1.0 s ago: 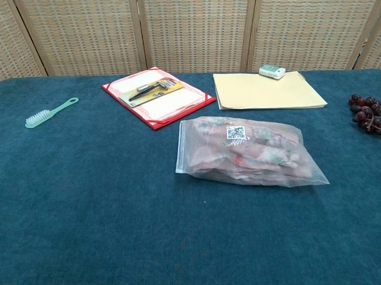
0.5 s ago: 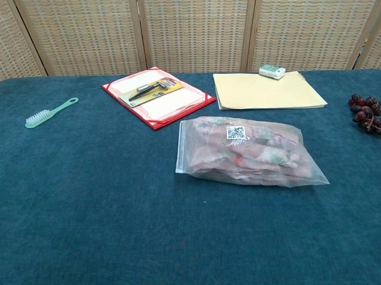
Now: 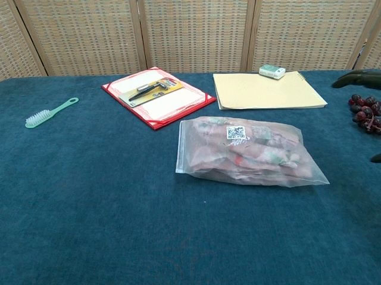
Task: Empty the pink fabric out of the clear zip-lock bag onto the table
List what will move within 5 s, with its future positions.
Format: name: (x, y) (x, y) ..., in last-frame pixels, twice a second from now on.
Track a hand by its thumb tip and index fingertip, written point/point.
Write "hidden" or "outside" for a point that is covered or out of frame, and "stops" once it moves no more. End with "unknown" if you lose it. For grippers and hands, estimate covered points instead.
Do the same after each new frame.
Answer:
clear zip-lock bag: (245, 153) (245, 153) (245, 153) (246, 154) (234, 145) (166, 116) (137, 119) (138, 116) (135, 116) (137, 115) (143, 114)
pink floral fabric: (247, 151) (247, 151) (247, 151) (248, 152) (236, 144) (168, 115) (139, 118) (141, 116) (138, 116) (140, 115) (146, 114)
left robot hand: outside outside outside outside outside outside (69, 102)/(86, 71) (80, 103)/(105, 72) (85, 103)/(111, 76) (92, 104)/(117, 81) (99, 105)/(122, 82)
right robot hand: (371, 160)/(332, 86) (287, 167)/(257, 107) (256, 166)/(238, 116) (263, 170)/(248, 120) (245, 158)/(241, 117) (183, 133)/(182, 88) (155, 137)/(153, 93) (155, 135)/(154, 91) (152, 136)/(151, 90) (152, 134)/(153, 89) (157, 132)/(158, 87)

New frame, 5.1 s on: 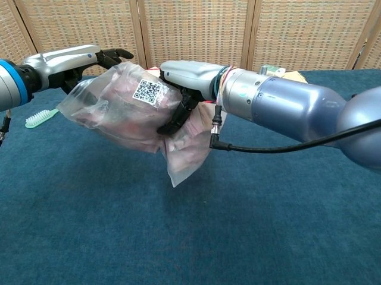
clear zip-lock bag: (144, 114) (162, 115) (177, 131) (176, 127) (172, 126) (172, 127) (170, 127) (166, 126) (165, 126) (170, 123) (257, 108)
pink floral fabric: (147, 114) (165, 115) (179, 131) (178, 127) (173, 126) (173, 127) (171, 127) (168, 125) (167, 125) (166, 118) (71, 79)
left robot hand: (100, 105)/(123, 83) (113, 106)/(134, 87) (132, 108)/(152, 89) (136, 97)/(155, 80) (131, 95)/(151, 77) (131, 95)/(151, 78) (128, 97)/(149, 79) (128, 95)/(148, 79) (127, 94)/(146, 77) (124, 85)/(135, 72) (37, 25)/(40, 8)
right robot hand: (158, 131)/(159, 86) (179, 128)/(177, 83) (254, 118)/(227, 58) (281, 163)/(235, 126) (248, 199)/(204, 182) (234, 191)/(191, 180) (219, 191)/(176, 181) (201, 186)/(169, 178) (196, 186)/(176, 179) (214, 179)/(195, 174) (311, 137)/(289, 132)

